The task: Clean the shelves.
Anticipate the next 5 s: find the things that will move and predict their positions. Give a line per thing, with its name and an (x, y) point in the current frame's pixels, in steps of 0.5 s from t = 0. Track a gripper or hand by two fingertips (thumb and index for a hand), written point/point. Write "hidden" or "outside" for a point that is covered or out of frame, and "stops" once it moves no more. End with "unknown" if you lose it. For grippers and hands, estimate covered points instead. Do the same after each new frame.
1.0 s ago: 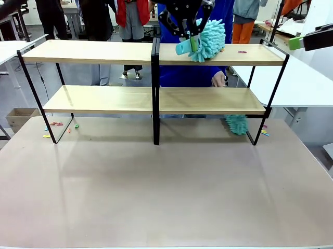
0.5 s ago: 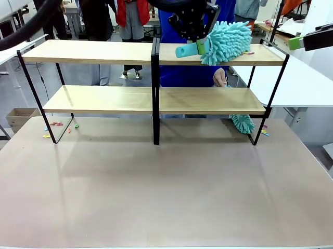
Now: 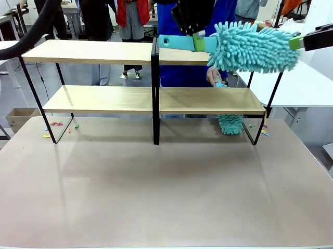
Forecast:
turquoise microfiber duster: (234, 47) (209, 31) (185, 16) (121, 32) (58, 48) (7, 59) (4, 50) (4, 48) (20, 56) (52, 113) (63, 203)
turquoise microfiber duster: (227, 112) (196, 111) (165, 110) hidden hidden hidden (162, 112) stops
human hand on the right: (220, 80)/(215, 87) outside outside outside outside (209, 114)/(210, 119) outside outside outside outside outside
robot's left gripper: (205, 51)/(202, 51) (188, 35)/(186, 35) (147, 12)/(144, 13) outside outside outside outside outside outside outside outside
robot's right gripper: (324, 34)/(297, 45) (324, 34)/(297, 45) (324, 34)/(297, 45) (323, 34)/(297, 45) (324, 34)/(297, 45) (324, 34)/(297, 45) (324, 34)/(297, 45) (324, 34)/(297, 45) (324, 34)/(297, 45) (292, 74)/(275, 73) (299, 99)/(285, 87)

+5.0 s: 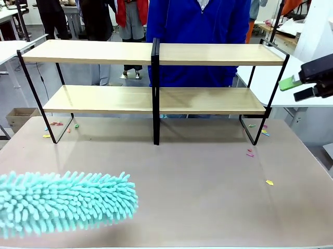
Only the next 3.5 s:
turquoise microfiber duster: (63, 203) (67, 180) (71, 175) (73, 182) stops
robot's left gripper: outside outside (19, 184)/(18, 188) (11, 156)/(2, 161) (20, 114)/(1, 133) (45, 91)/(34, 122) (40, 96)/(27, 125) (40, 96)/(27, 125)
robot's right gripper: (299, 99)/(285, 87) (294, 94)/(280, 85) stops

